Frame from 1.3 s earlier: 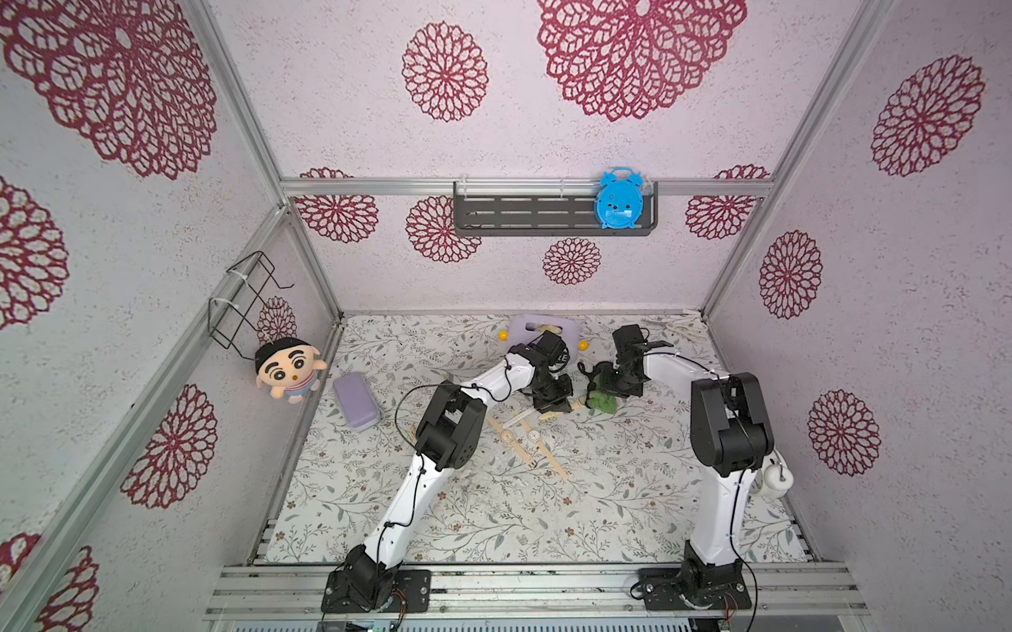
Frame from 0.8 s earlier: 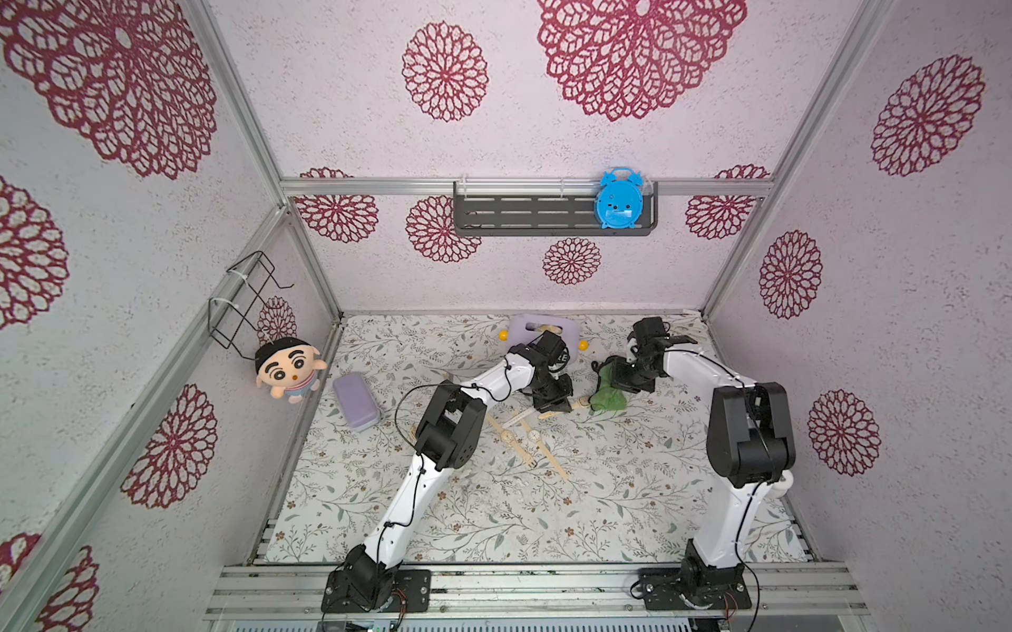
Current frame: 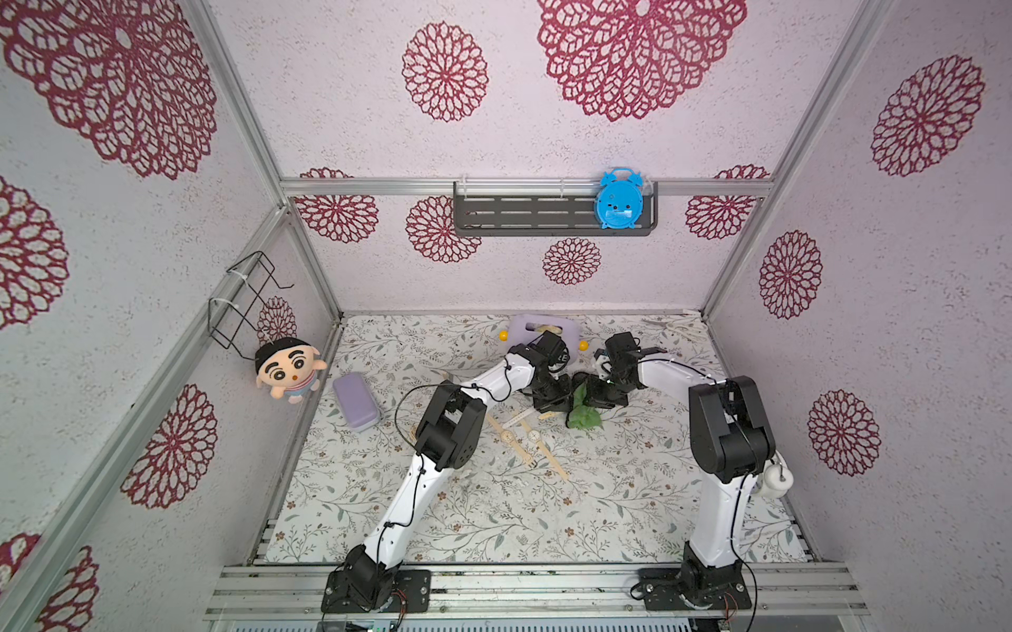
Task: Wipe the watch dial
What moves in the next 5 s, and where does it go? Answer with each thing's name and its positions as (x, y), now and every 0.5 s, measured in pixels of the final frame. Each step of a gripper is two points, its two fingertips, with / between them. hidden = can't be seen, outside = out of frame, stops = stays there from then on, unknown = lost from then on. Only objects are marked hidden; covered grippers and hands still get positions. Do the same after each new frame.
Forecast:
green cloth: (584, 408) (582, 406) (591, 403) (598, 403) (604, 401) (615, 395) (640, 375) (654, 380) (656, 380) (651, 383) (647, 388)
robot's left gripper: (567, 410)/(568, 410) (567, 410)/(567, 410) (565, 410)/(566, 410) (558, 407)/(558, 407) (548, 366)/(549, 366) (512, 371)/(513, 371) (504, 372)/(504, 371) (499, 373)/(502, 372) (498, 380)/(521, 374) (505, 382)/(527, 377) (507, 382)/(522, 376)
robot's right gripper: (585, 404)/(588, 405) (586, 401)/(589, 402) (599, 400)/(602, 401) (606, 399)/(609, 400) (609, 403)/(612, 404) (625, 389)/(628, 391) (651, 366)/(654, 368) (650, 365)/(681, 378) (647, 363)/(682, 379) (641, 370)/(676, 386) (635, 374)/(670, 390)

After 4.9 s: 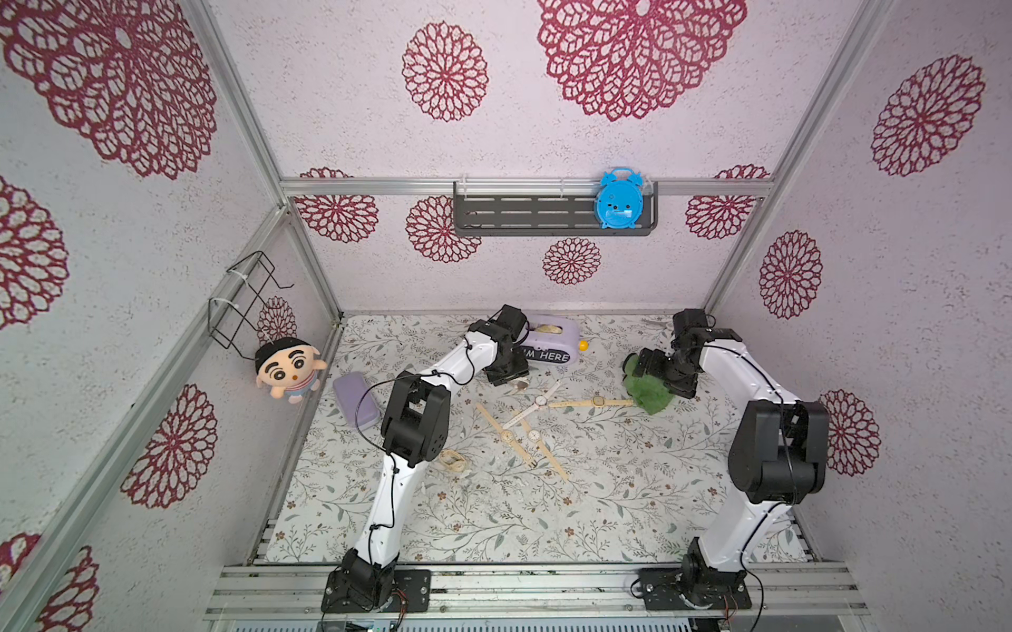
robot's left gripper: (506, 380)/(523, 374) (514, 379)/(520, 377) (512, 390)/(517, 388) (507, 398)/(514, 395) (497, 403)/(510, 398) (492, 411)/(493, 410) (448, 372)/(484, 362) (412, 362)/(448, 348) (413, 355)/(449, 341) (340, 399)/(374, 376) (334, 408)/(371, 389)
robot's right gripper: (635, 374)/(670, 390) (636, 376)/(671, 393) (636, 378)/(671, 394) (636, 378)/(671, 394) (636, 378)/(671, 395) (638, 376)/(674, 392) (630, 367)/(665, 380) (661, 326)/(702, 339) (650, 364)/(687, 378) (655, 388)/(694, 398) (655, 402)/(694, 409)

